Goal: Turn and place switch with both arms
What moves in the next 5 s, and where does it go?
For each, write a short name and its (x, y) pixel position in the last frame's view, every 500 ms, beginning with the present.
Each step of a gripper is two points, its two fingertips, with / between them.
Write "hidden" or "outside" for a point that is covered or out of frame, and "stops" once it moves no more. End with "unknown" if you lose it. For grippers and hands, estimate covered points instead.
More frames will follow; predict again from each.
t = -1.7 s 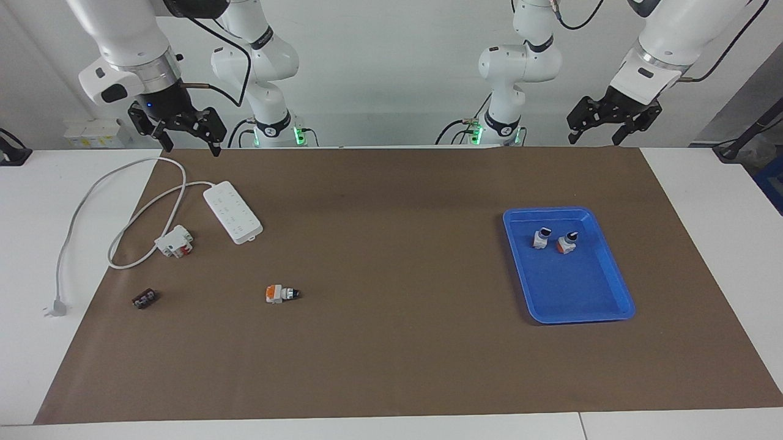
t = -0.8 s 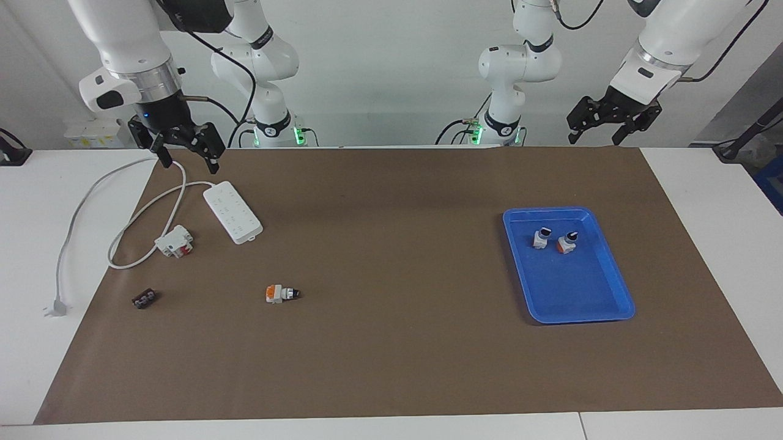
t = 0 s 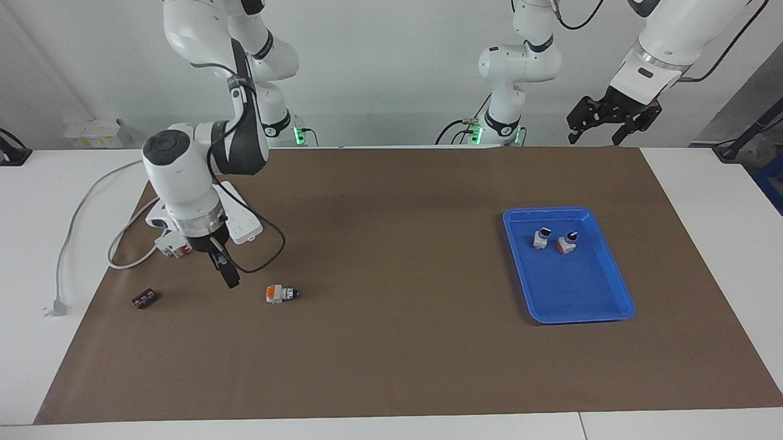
white and orange rotary switch: (281, 293) (281, 293) (281, 293) (281, 294) (317, 278) (375, 228) (439, 168) (453, 151) (458, 143) stops
left gripper: (229, 276)/(234, 287) (250, 283)/(253, 298) (272, 291)/(272, 309) (276, 292)/(277, 307) (313, 275)/(313, 289) (370, 225)/(367, 240) (435, 167)/(431, 184) (449, 151)/(446, 168) (454, 144)/(450, 160) stops
right gripper: (571, 143)/(615, 144) (571, 143)/(615, 144) (571, 143)/(615, 144) (571, 143)/(615, 144) (571, 143)/(615, 144) (571, 143)/(615, 144) (540, 143)/(582, 149) (515, 132)/(549, 147) (492, 120)/(518, 143) (480, 124)/(498, 143) (464, 125)/(476, 143)

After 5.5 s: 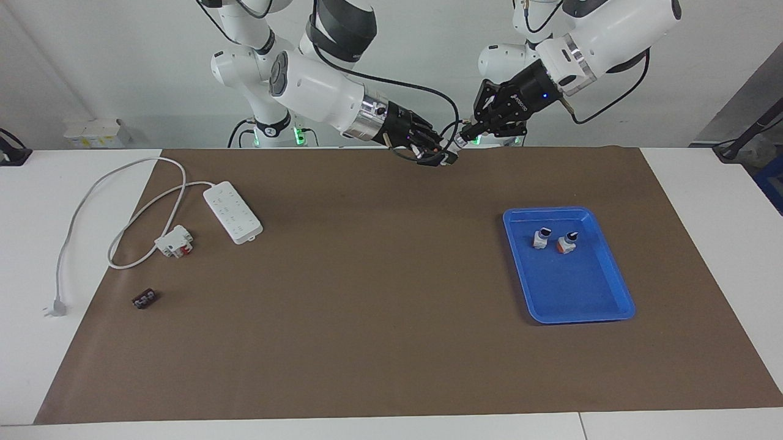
white and orange rotary switch: (456, 144) (454, 143) (450, 142) (445, 146) (444, 147) (443, 148) (441, 148) (439, 153) (470, 182) (502, 208) (529, 234)
left gripper: (453, 145)/(450, 160) (450, 144)/(448, 159) (446, 143)/(445, 159) (441, 147)/(439, 161) (440, 148)/(438, 162) (439, 149)/(438, 163) (437, 150)/(436, 163) (421, 154)/(423, 163) (360, 166)/(379, 175) (302, 181)/(338, 190) (242, 182)/(285, 187)
right gripper: (460, 133)/(465, 139) (458, 132)/(463, 137) (453, 131)/(458, 136) (450, 134)/(455, 139) (448, 135)/(454, 140) (448, 136)/(454, 141) (447, 136)/(452, 142) (445, 142)/(450, 147) (476, 168)/(482, 172) (507, 195)/(512, 198) (533, 222)/(537, 225)

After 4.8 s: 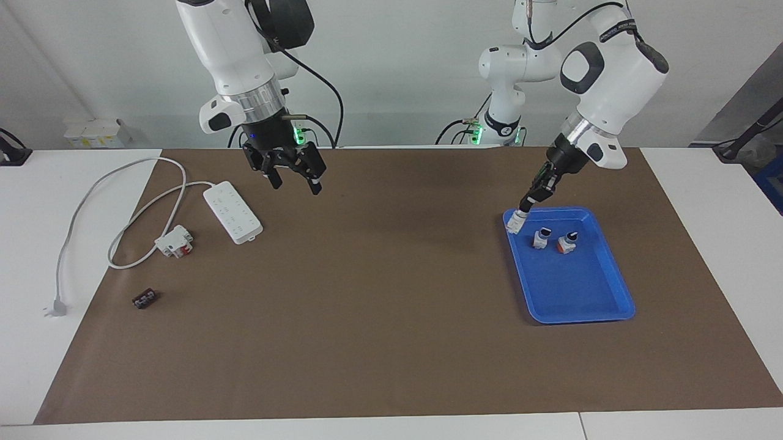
white and orange rotary switch: (517, 220) (540, 248) (557, 257) stops
left gripper: (276, 187)/(316, 194) (206, 177)/(253, 180) (160, 172)/(210, 176) (162, 170)/(210, 172) (163, 167)/(211, 171) (164, 164)/(212, 168) (157, 161)/(206, 166) (154, 149)/(203, 155) (161, 150)/(208, 155) stops
right gripper: (522, 208)/(526, 210) (544, 236)/(548, 238) (559, 246)/(564, 248) (559, 249)/(567, 252) (554, 244)/(574, 249) (556, 236)/(595, 239) (551, 211)/(595, 215) (572, 172)/(621, 177) (571, 167)/(620, 172) (567, 152)/(614, 158) (576, 146)/(623, 151)

